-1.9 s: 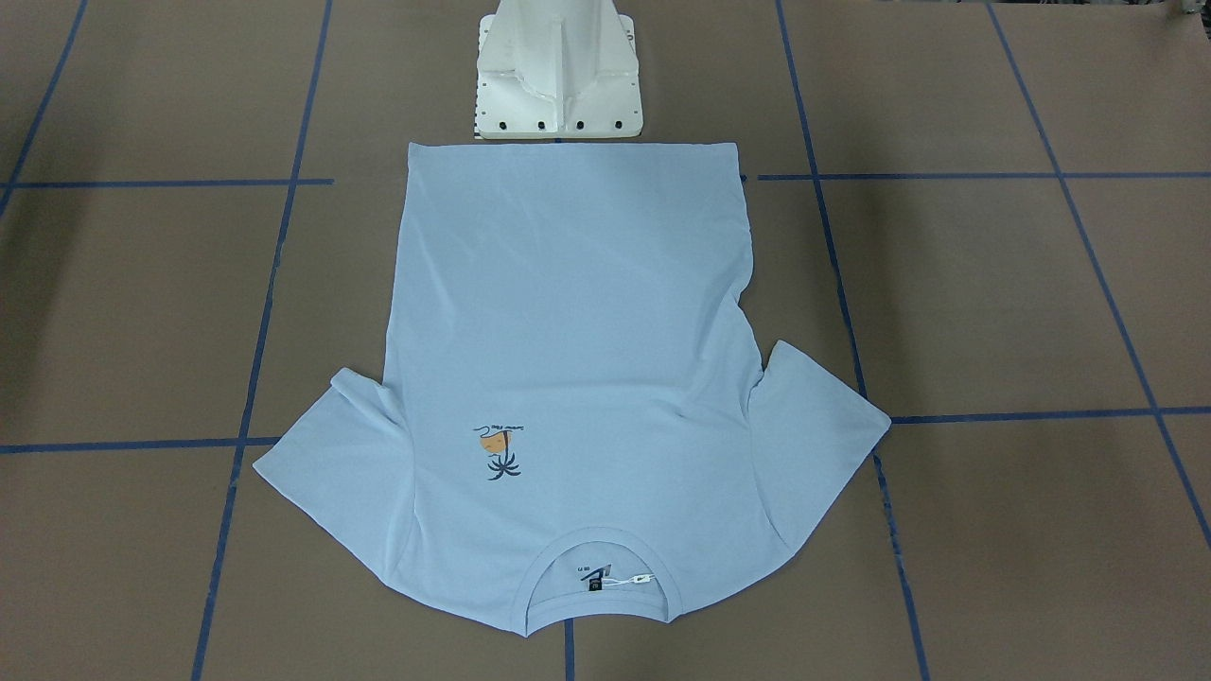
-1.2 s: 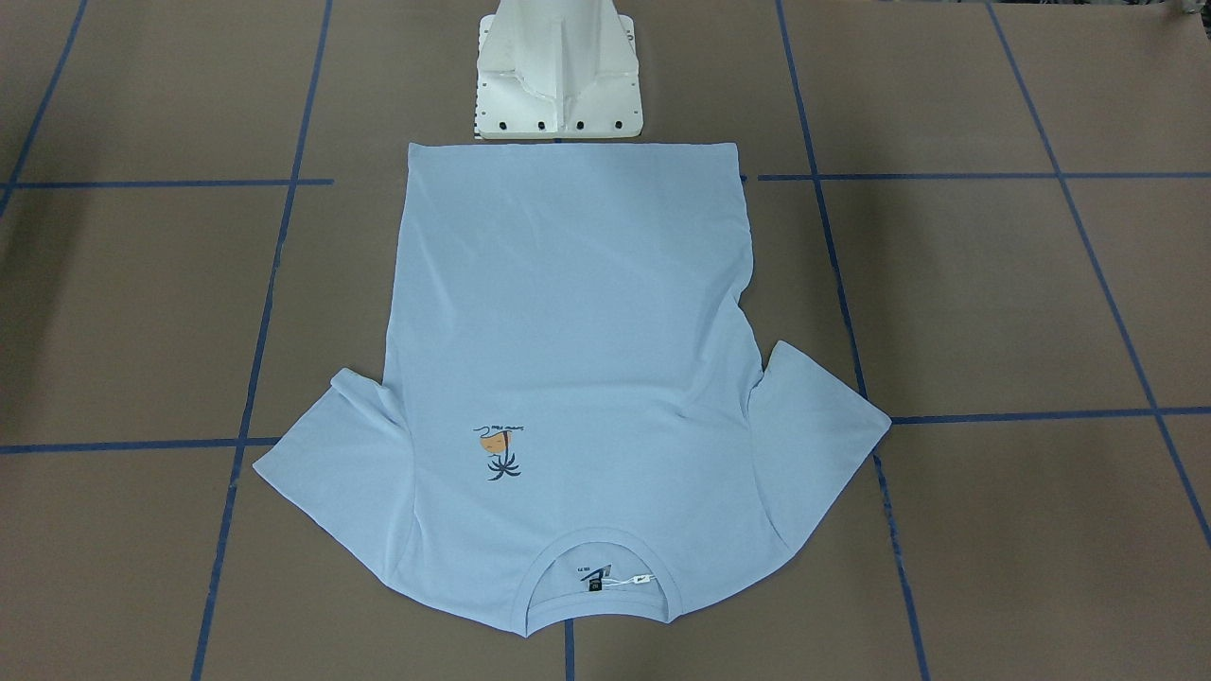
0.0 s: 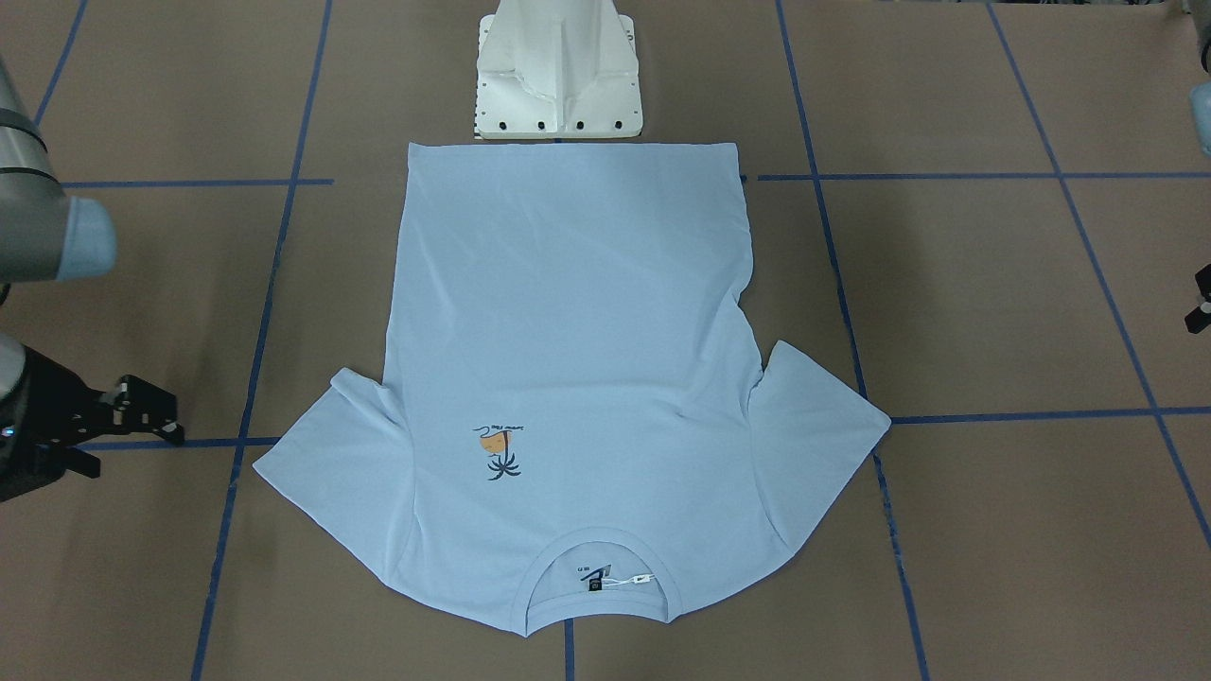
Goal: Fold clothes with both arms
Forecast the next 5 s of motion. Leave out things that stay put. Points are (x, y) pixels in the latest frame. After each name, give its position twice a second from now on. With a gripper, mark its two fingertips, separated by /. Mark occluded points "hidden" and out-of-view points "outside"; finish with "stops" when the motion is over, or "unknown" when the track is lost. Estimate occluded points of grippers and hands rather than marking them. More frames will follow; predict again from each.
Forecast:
robot's left gripper: outside/(1195, 328) outside/(1187, 334) outside/(1186, 334) outside/(1186, 334) outside/(1186, 334) outside/(1186, 333) outside/(1187, 332) outside/(1189, 332) outside/(1190, 335) outside/(1189, 338) outside/(1156, 365)
robot's right gripper: (172, 437)/(93, 467) (301, 463)/(227, 483) (320, 453)/(249, 471) (310, 457)/(247, 472) (295, 466)/(268, 472) (293, 466)/(292, 466) (368, 450)/(366, 451) (473, 508)/(472, 508) (508, 529)/(506, 529) (539, 523)/(494, 526) (531, 503)/(454, 508)

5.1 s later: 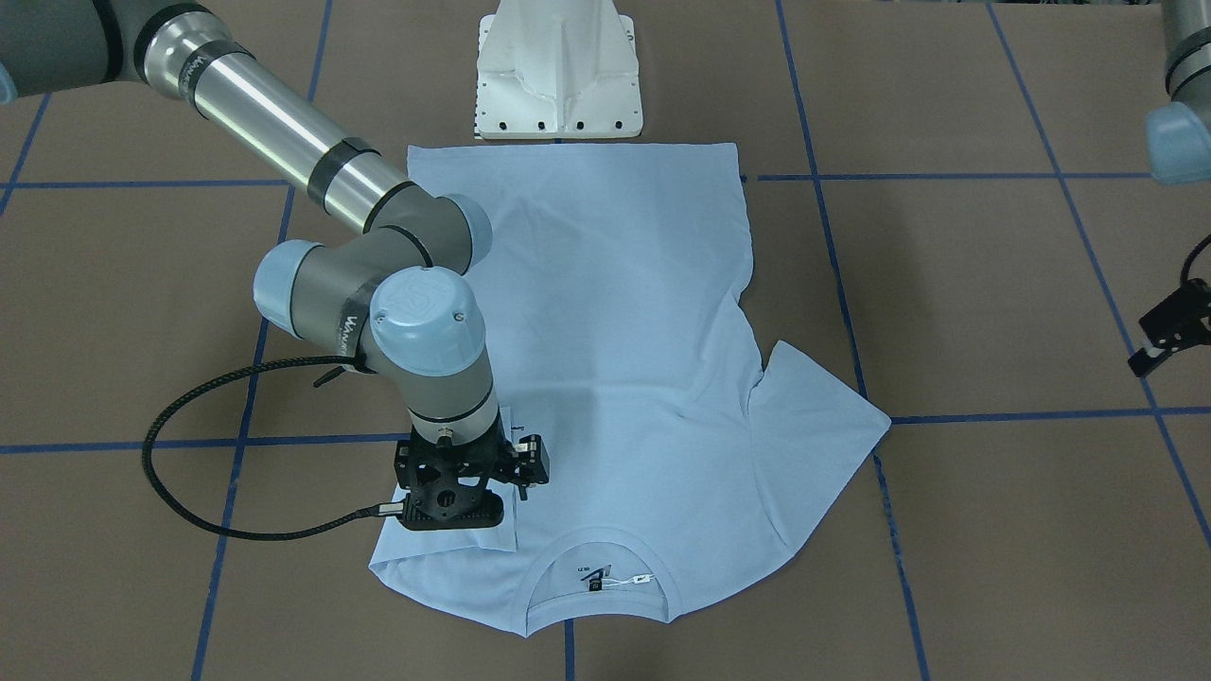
robot's left gripper: outside/(1139, 371) (1038, 408)/(970, 413) (928, 408)/(867, 422) (899, 416)/(844, 432) (904, 421)/(856, 436) (900, 425)/(863, 437) (877, 432)/(871, 434) (875, 437)/(874, 437) (849, 448)/(847, 448) (726, 411)/(724, 412) (691, 494)/(690, 495)
robot's right gripper: (525, 496)/(448, 500) (448, 413)/(365, 413) (386, 355)/(301, 363) (378, 349)/(294, 359) (390, 350)/(308, 359) (394, 349)/(313, 359) (393, 350)/(311, 360) stops

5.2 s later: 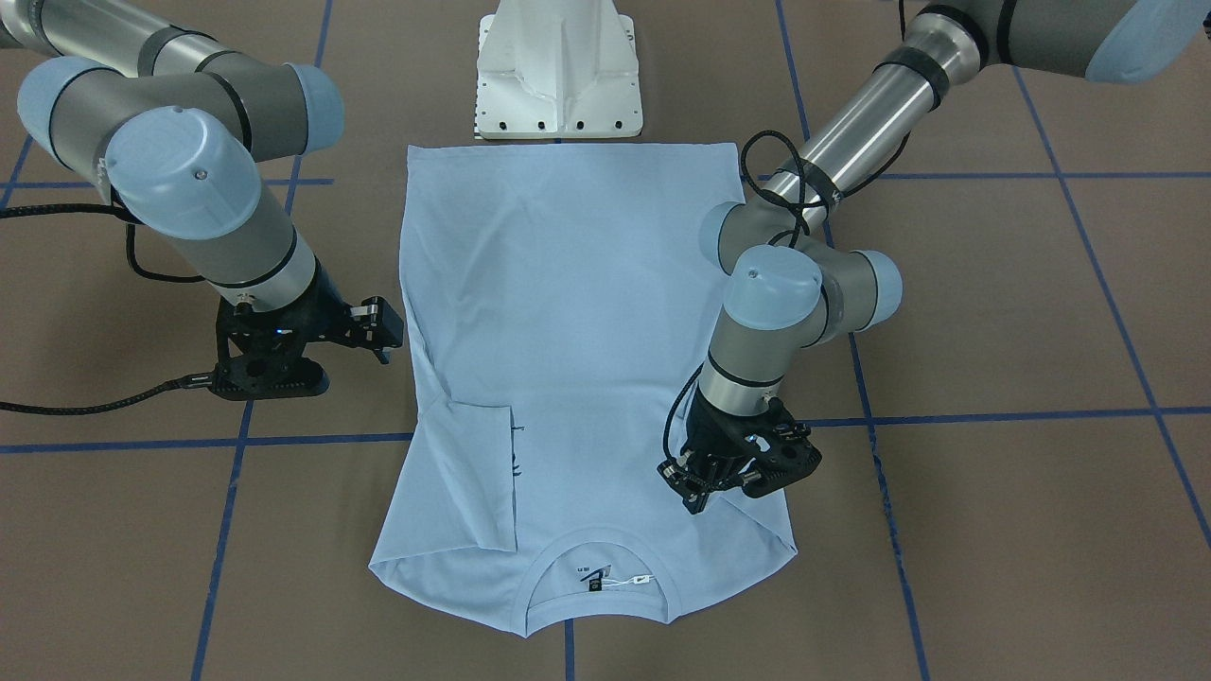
robot's left gripper: (691, 512)/(689, 513) (701, 508)/(657, 519) (736, 437)/(671, 445) (804, 331)/(736, 332) (838, 275)/(772, 273) (834, 250)/(769, 245) (825, 234)/(760, 227) (826, 234)/(762, 227) (827, 234)/(762, 228) (826, 235)/(763, 228) (768, 199)/(713, 206)
robot's right gripper: (384, 358)/(303, 363) (381, 361)/(300, 366) (386, 352)/(306, 357) (429, 279)/(358, 281) (467, 199)/(407, 197) (453, 161)/(396, 157) (443, 160)/(387, 156) (440, 163)/(390, 158) (427, 164)/(405, 162) (419, 162)/(417, 161) (427, 145)/(425, 145)

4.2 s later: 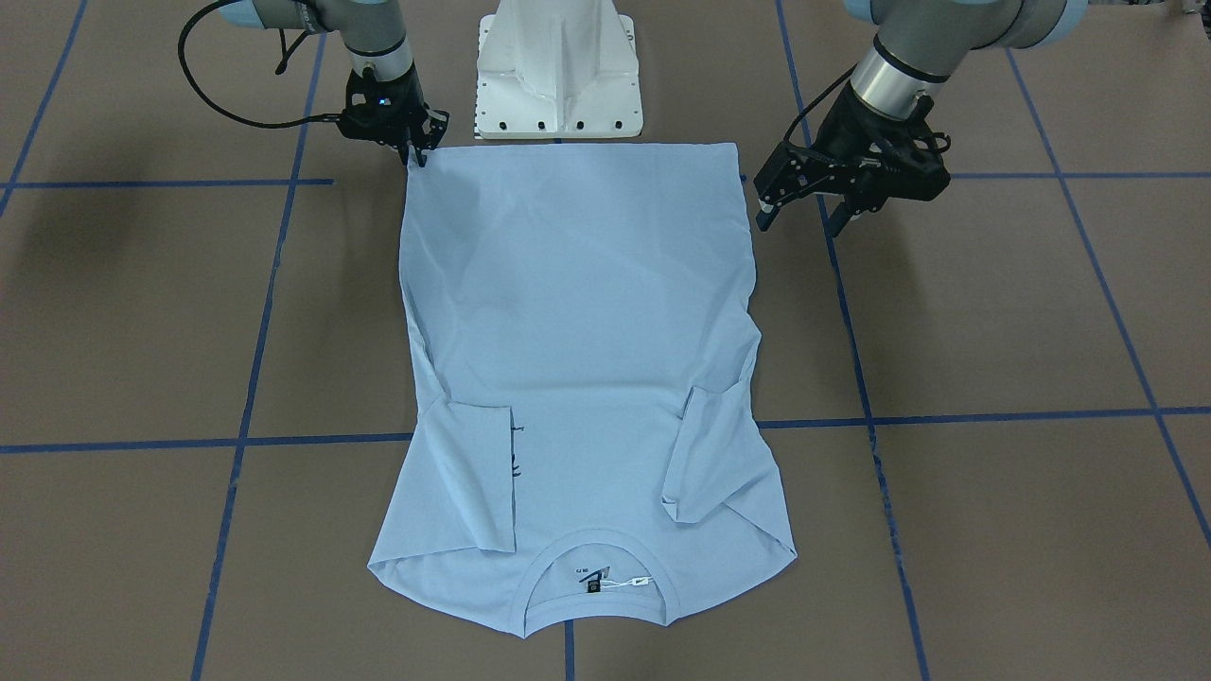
light blue T-shirt: (579, 388) (579, 388) (579, 388) (579, 388) (579, 388) (579, 388) (579, 386) (579, 384) (579, 378) (573, 322) (567, 266)
robot's left gripper: (827, 235)/(763, 228) (809, 225)/(748, 224) (743, 175)/(692, 185) (747, 156)/(699, 169) (750, 150)/(704, 163) (748, 152)/(710, 163) (735, 158)/(721, 162) (726, 148)/(725, 148) (723, 110)/(722, 110) (710, 39)/(709, 39) (712, 25)/(711, 25)
robot's right gripper: (417, 164)/(416, 163) (423, 152)/(422, 152) (428, 144)/(427, 144) (433, 144)/(431, 144) (432, 144)/(431, 144) (431, 146)/(430, 146) (428, 148)/(427, 148) (421, 150)/(419, 150) (405, 120)/(403, 120) (381, 43)/(380, 43) (368, 51)/(367, 51)

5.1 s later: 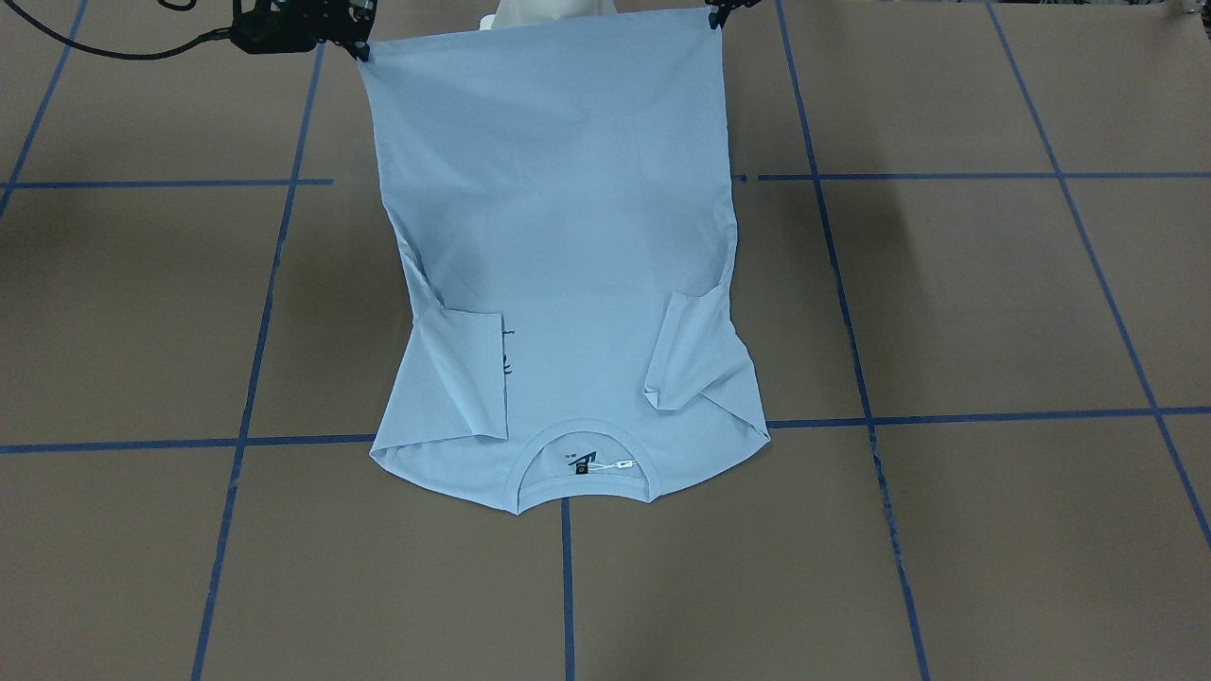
light blue T-shirt: (566, 259) (568, 296) (570, 332) (572, 361) (572, 366) stops
robot's left gripper: (715, 30)/(714, 29) (743, 97)/(742, 97) (757, 188)/(756, 188) (791, 281)/(791, 282) (797, 357)/(796, 358) (786, 395)/(785, 396) (789, 398)/(769, 401) (816, 389)/(749, 403) (812, 376)/(742, 391) (805, 364)/(735, 380) (801, 362)/(731, 376)
robot's right gripper: (366, 58)/(364, 58) (369, 121)/(367, 121) (375, 210)/(373, 210) (365, 301)/(363, 300) (381, 407)/(379, 407) (388, 444)/(386, 443) (390, 451)/(386, 450) (410, 438)/(349, 428) (414, 335)/(351, 330) (440, 276)/(383, 273) (429, 275)/(389, 273)

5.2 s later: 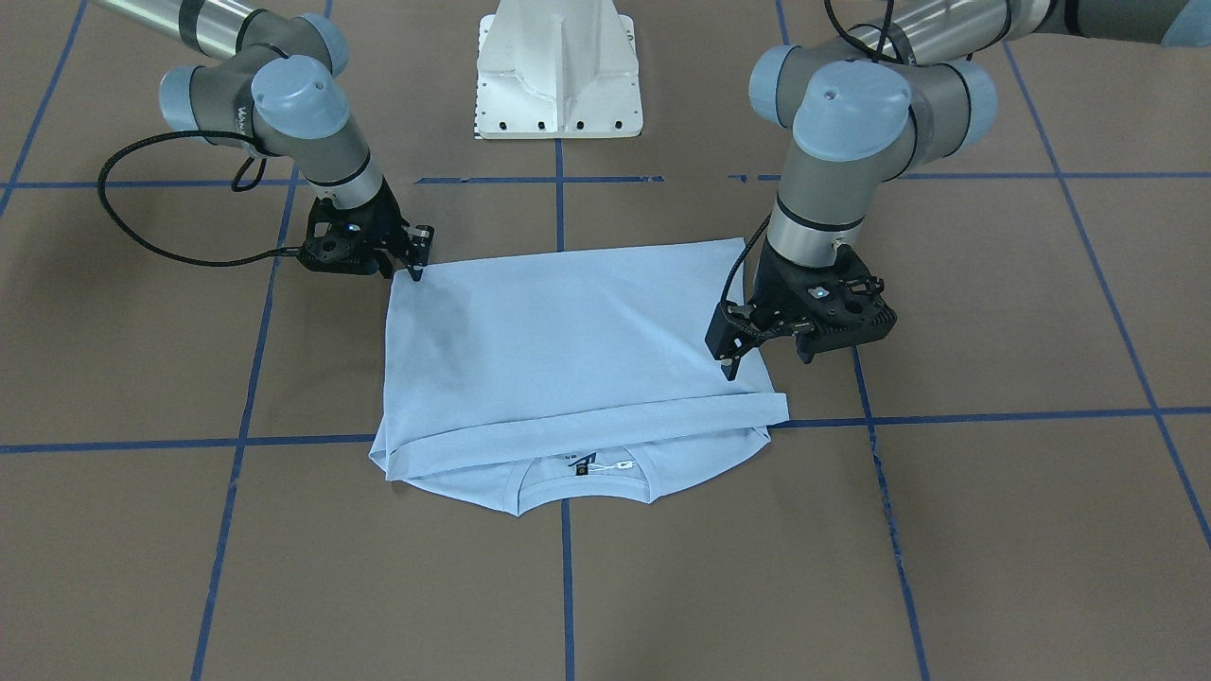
light blue T-shirt: (573, 373) (566, 370) (546, 346) (519, 310) (491, 274) stops
robot's left gripper: (801, 361)/(731, 376) (799, 359)/(729, 373) (796, 357)/(726, 372) (793, 355)/(724, 370) (774, 334)/(705, 345) (706, 238)/(652, 256) (680, 187)/(637, 213) (681, 193)/(644, 217) (689, 201)/(656, 224) stops
robot's right gripper: (420, 277)/(390, 275) (406, 275)/(397, 274) (391, 248)/(389, 248) (384, 161)/(382, 161) (400, 114)/(382, 112) (420, 151)/(365, 148) (408, 192)/(350, 188) stops

